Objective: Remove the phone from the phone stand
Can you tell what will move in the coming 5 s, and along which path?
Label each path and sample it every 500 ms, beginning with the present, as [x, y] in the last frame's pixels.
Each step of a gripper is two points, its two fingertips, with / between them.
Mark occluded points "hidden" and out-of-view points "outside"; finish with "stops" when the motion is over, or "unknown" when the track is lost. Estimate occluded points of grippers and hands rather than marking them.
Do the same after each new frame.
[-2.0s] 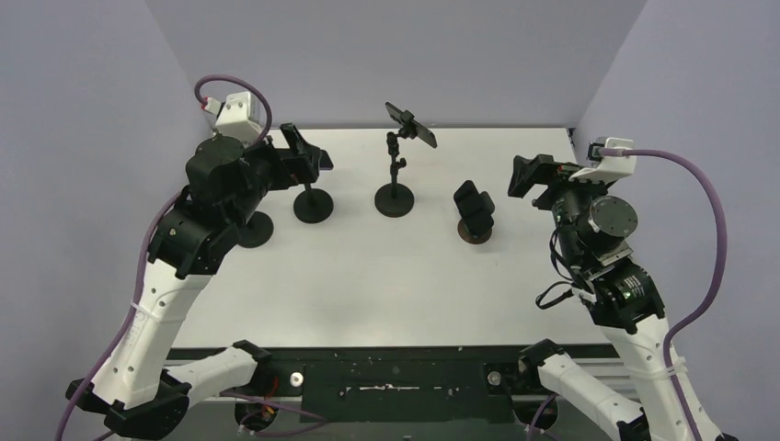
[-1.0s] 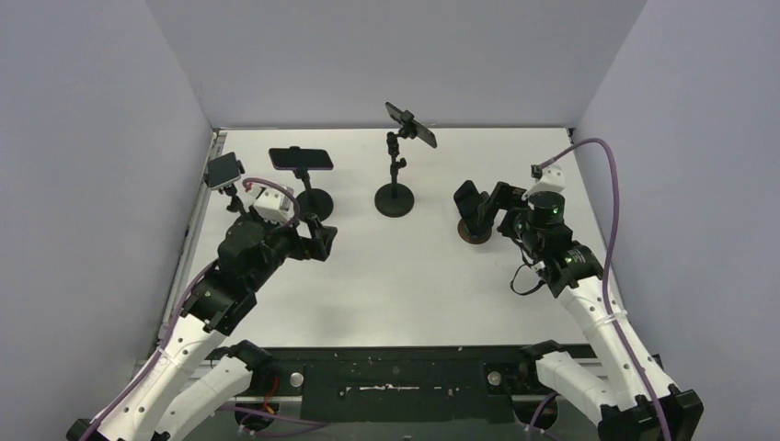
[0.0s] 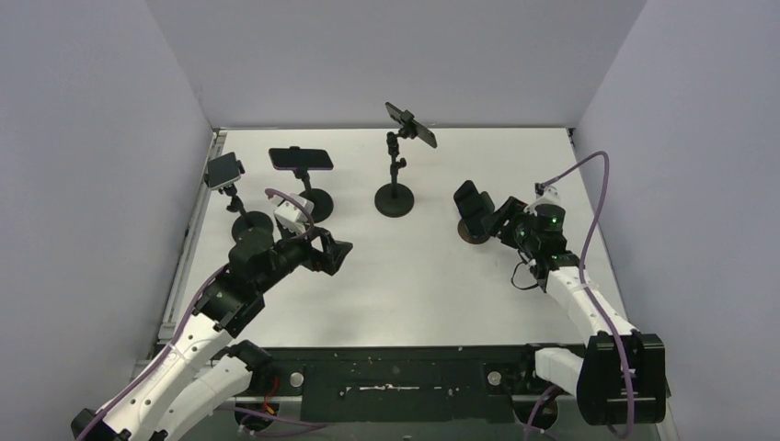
black smartphone: [472, 207] [472, 207] [472, 208] [476, 213] [478, 216] [480, 209] [446, 222] [410, 235] [391, 235] [378, 230] [374, 231]
robot's left gripper: [324, 230]/[351, 243] [325, 230]/[349, 242] [325, 230]/[350, 242] [326, 231]/[350, 243] [325, 231]/[350, 243] [323, 229]/[347, 241] [324, 231]/[353, 236] [353, 232]/[363, 227] [360, 235]/[367, 230] [367, 235]/[372, 231] [370, 231]/[371, 230]
robot's right gripper: [486, 218]/[500, 224] [484, 219]/[493, 223] [485, 218]/[487, 219] [485, 222]/[488, 222] [489, 221]/[491, 222] [492, 211]/[495, 212] [469, 215]/[471, 216] [428, 243]/[429, 244] [415, 238]/[416, 238] [402, 240]/[402, 240] [397, 240]/[397, 240]

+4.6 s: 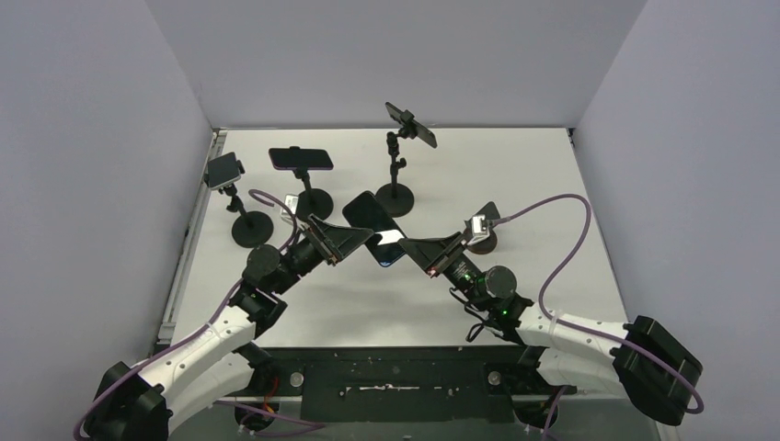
black smartphone: [375, 229] [373, 232] [371, 235] [366, 255] [360, 270] [356, 273] [355, 275] [351, 277] stops
robot's left gripper: [368, 234]/[372, 231] [370, 230]/[370, 229] [369, 235]/[370, 235] [359, 259]/[361, 259] [360, 269]/[362, 269] [355, 273]/[357, 273] [350, 275]/[354, 274] [340, 280]/[348, 279] [333, 276]/[346, 274] [318, 235]/[347, 235] [318, 237]/[348, 241]
robot's right gripper: [400, 240]/[400, 240] [397, 240]/[397, 241] [404, 245]/[407, 245] [449, 230]/[481, 241] [447, 246]/[481, 250] [439, 250]/[474, 251] [439, 250]/[473, 252] [440, 251]/[475, 253] [444, 248]/[480, 251] [501, 218]/[527, 236] [490, 220]/[503, 229]

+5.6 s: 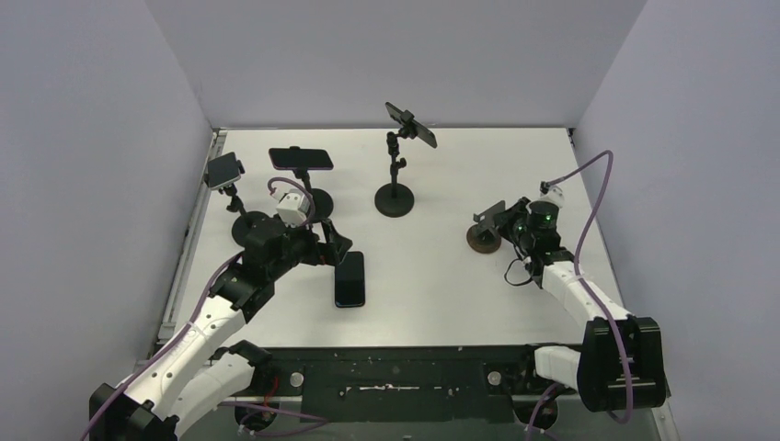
small phone stand with brown round base: [486, 228] [519, 219] [528, 210] stops
robot's left gripper: [321, 236]/[350, 241] [322, 236]/[352, 242] [323, 234]/[352, 240] [322, 233]/[351, 239] [327, 204]/[357, 206] [354, 151]/[384, 164] [361, 140]/[379, 155] [380, 128]/[397, 145] [390, 135]/[402, 147] [397, 132]/[404, 139] [402, 135]/[406, 139]
robot's right gripper: [497, 215]/[497, 215] [538, 199]/[538, 199] [540, 189]/[540, 189] [528, 162]/[548, 178] [450, 195]/[474, 198] [456, 236]/[483, 236] [468, 245]/[496, 241] [472, 246]/[502, 242] stops

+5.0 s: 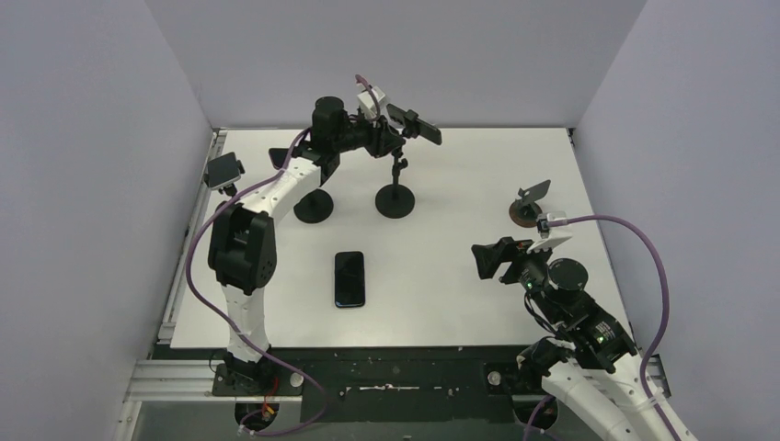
tall black jointed phone stand: [397, 173] [401, 193] [406, 238] [403, 246] [398, 246] stops
black smartphone: [414, 124] [418, 144] [437, 189] [427, 198] [411, 200] stops
robot's left gripper: [402, 134]/[406, 139] [404, 151]/[407, 156] [424, 188]/[424, 190] [423, 209]/[423, 209] [412, 214]/[412, 214] [380, 194]/[386, 209] [372, 203]/[388, 209] [377, 200]/[390, 197] [382, 202]/[398, 193] [384, 193]/[399, 183] [389, 186]/[401, 178]
robot's right gripper: [475, 246]/[504, 242] [482, 245]/[512, 241] [505, 238]/[537, 230] [498, 241]/[529, 232] [473, 243]/[501, 231] [449, 227]/[478, 213] [435, 210]/[462, 195] [434, 208]/[447, 197] [426, 215]/[434, 207] [425, 215]/[427, 214] [425, 220]/[426, 218]

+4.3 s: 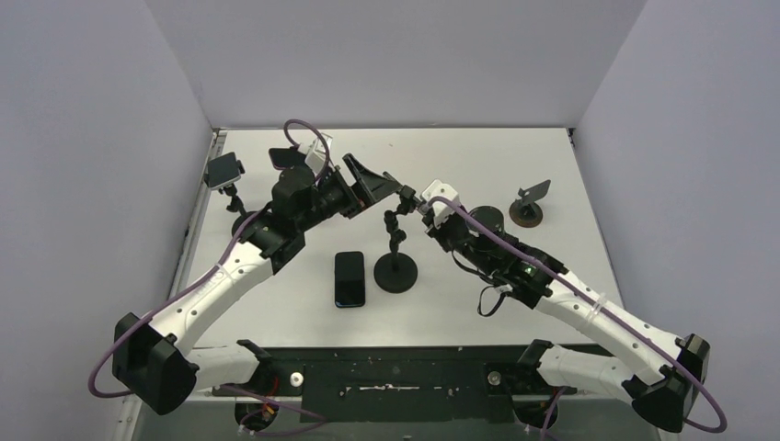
black smartphone: [409, 197] [410, 200] [411, 203] [411, 205] [410, 205] [408, 208] [406, 211] stops
robot's left gripper: [382, 195]/[398, 185] [387, 189]/[401, 179] [394, 183]/[398, 180] [397, 185]/[403, 181] [402, 183]/[403, 182] [403, 181]/[403, 181] [401, 185]/[402, 185] [398, 188]/[398, 188] [398, 189]/[400, 192] [391, 184]/[401, 194] [356, 168]/[370, 175]
robot's right gripper: [427, 214]/[428, 213] [425, 219]/[426, 217] [428, 219]/[430, 218] [430, 220]/[431, 218] [419, 235]/[429, 222] [384, 255]/[412, 218] [406, 202]/[430, 184] [428, 214]/[443, 199] [432, 224]/[451, 208] [436, 223]/[459, 208] [457, 200]/[489, 197]

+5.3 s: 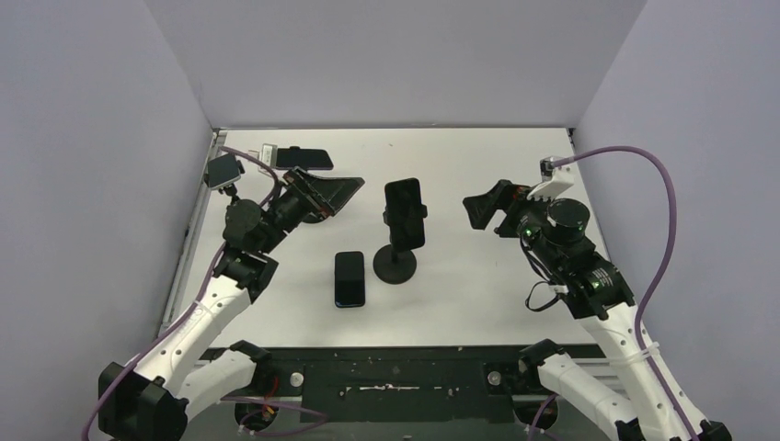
robot's left gripper: [350, 179]/[362, 178] [358, 190]/[364, 192] [340, 200]/[361, 197] [331, 208]/[356, 204] [322, 205]/[349, 200] [325, 206]/[352, 202] [327, 207]/[353, 203] [330, 208]/[356, 205] [333, 209]/[359, 206] stops
robot's right gripper: [466, 199]/[500, 202] [466, 195]/[499, 191] [441, 207]/[476, 199] [400, 251]/[439, 236] [401, 240]/[439, 226] [393, 244]/[429, 229] [387, 243]/[423, 228] [387, 241]/[423, 227] [387, 241]/[422, 228] [387, 236]/[423, 223] [390, 233]/[417, 223]

